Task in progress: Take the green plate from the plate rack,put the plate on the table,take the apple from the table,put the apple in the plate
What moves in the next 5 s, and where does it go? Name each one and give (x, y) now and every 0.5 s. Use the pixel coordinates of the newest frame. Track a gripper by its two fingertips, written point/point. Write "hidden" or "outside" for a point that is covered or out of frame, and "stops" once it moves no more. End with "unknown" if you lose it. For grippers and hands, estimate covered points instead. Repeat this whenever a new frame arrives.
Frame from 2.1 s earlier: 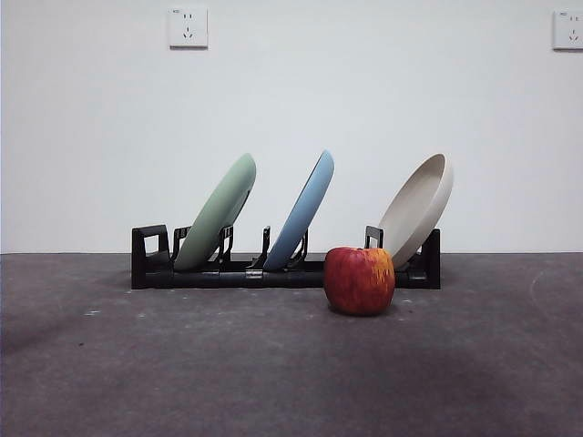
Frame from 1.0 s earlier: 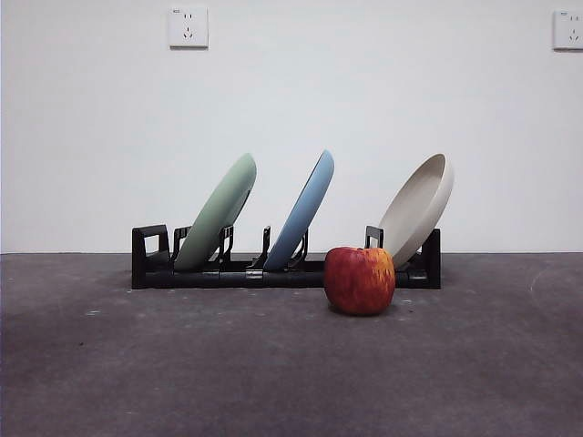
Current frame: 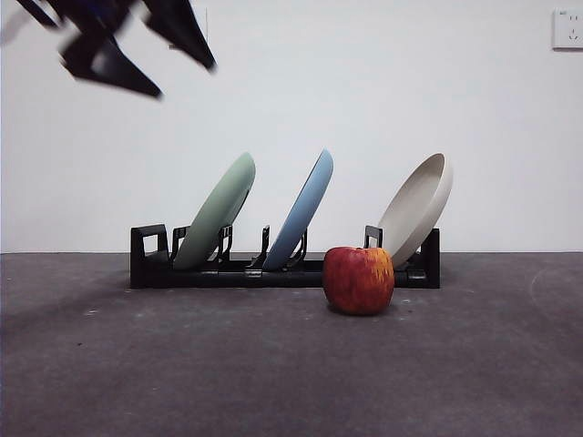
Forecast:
green plate: (216, 212) (216, 212) (216, 212) (217, 206) (211, 151) (164, 27) (144, 139) (193, 301) (219, 326) stops
left gripper: (161, 96)/(215, 68) (203, 160)/(254, 151) (222, 183)/(261, 179) (240, 174)/(249, 175) (240, 143)/(249, 144) outside (179, 111)/(185, 117) (221, 312)/(228, 323) (244, 282)/(261, 292) (240, 111)/(282, 115) outside
right gripper: outside outside outside outside outside outside outside outside outside (507, 54)/(512, 56) (366, 168)/(423, 182)

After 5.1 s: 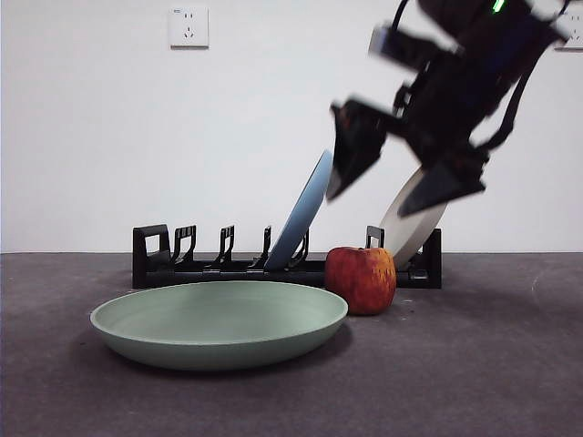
red apple: (359, 280) (359, 280) (352, 260) (308, 242) (254, 276) (254, 294) stops
right gripper: (329, 198)/(399, 215) (314, 283)/(391, 283) (314, 259)/(379, 259) (267, 240)/(336, 238) (207, 281)/(288, 270) (210, 282)/(297, 269) (267, 124)/(359, 156) outside outside outside outside

